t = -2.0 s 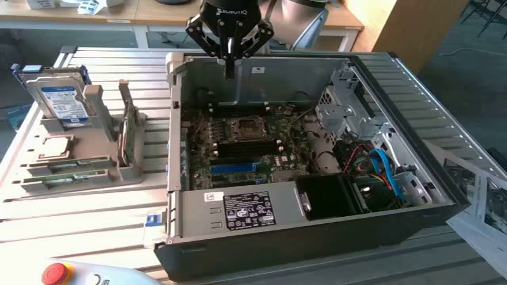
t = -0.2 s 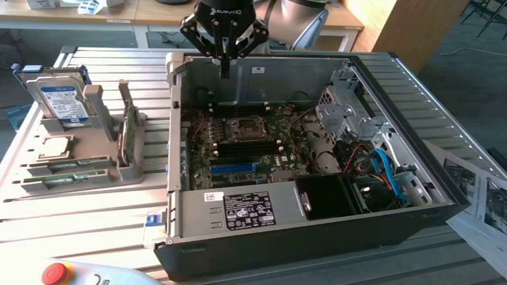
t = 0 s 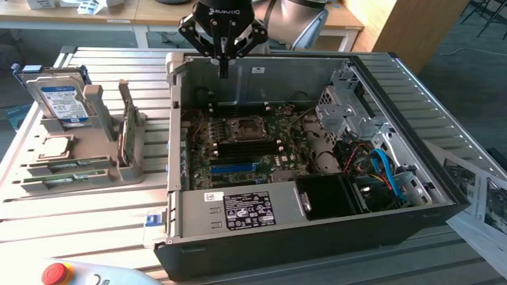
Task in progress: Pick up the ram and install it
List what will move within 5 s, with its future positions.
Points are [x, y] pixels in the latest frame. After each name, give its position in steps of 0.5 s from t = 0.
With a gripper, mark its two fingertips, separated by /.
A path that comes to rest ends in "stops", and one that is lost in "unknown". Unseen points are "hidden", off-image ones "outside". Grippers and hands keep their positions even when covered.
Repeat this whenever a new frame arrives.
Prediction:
gripper: [222, 76]/[222, 76] [219, 76]/[219, 76] [215, 76]/[215, 76] [212, 76]/[212, 76] [209, 76]/[209, 76] [206, 76]/[206, 76] [202, 76]/[201, 76] [198, 75]/[198, 75] [195, 74]/[195, 74] [192, 73]/[192, 73] [189, 73]/[189, 73]

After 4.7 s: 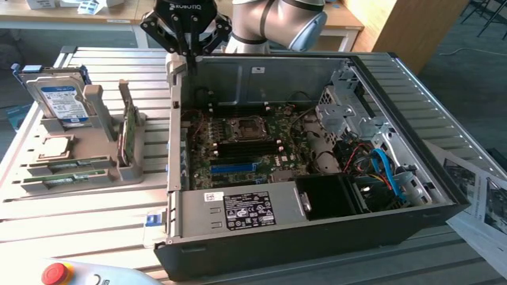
gripper: [191, 73]/[191, 73] [189, 73]/[189, 73] [187, 72]/[187, 72] [185, 72]/[184, 72] [182, 71]/[182, 71] [179, 71]/[178, 71] [175, 71]/[175, 71] [172, 71]/[172, 71] [168, 70]/[168, 70] [165, 70]/[165, 70] [161, 70]/[161, 70]

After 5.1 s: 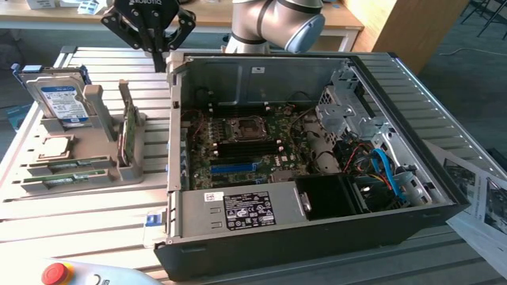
gripper: [160, 70]/[160, 70] [156, 70]/[156, 70] [152, 70]/[152, 70] [147, 69]/[147, 69] [143, 69]/[143, 69] [138, 69]/[138, 69] [133, 69]/[133, 69] [128, 69]/[128, 69] [123, 69]/[123, 69] [118, 69]/[118, 69] [112, 69]/[112, 69]

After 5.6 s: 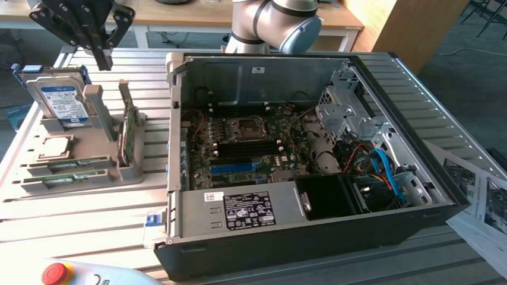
gripper: [106, 69]/[106, 69] [101, 69]/[101, 69] [96, 69]/[96, 69] [91, 69]/[91, 69] [85, 68]/[85, 68] [80, 68]/[80, 68] [74, 68]/[74, 68] [69, 68]/[69, 68] [64, 68]/[63, 68] [58, 68]/[58, 68] [53, 68]/[53, 68]

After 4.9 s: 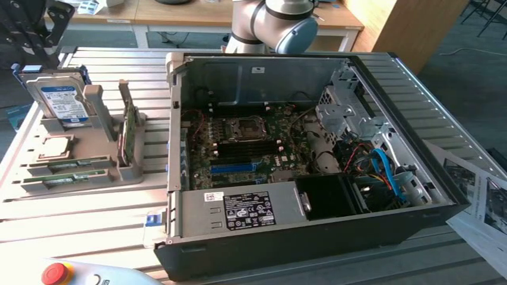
gripper: [54, 68]/[54, 68] [49, 68]/[49, 68] [44, 68]/[44, 68] [40, 68]/[40, 68] [39, 68]/[38, 68] [38, 68]/[38, 68] [38, 69]/[38, 69] [36, 72]/[36, 72] [35, 74]/[35, 74] stops

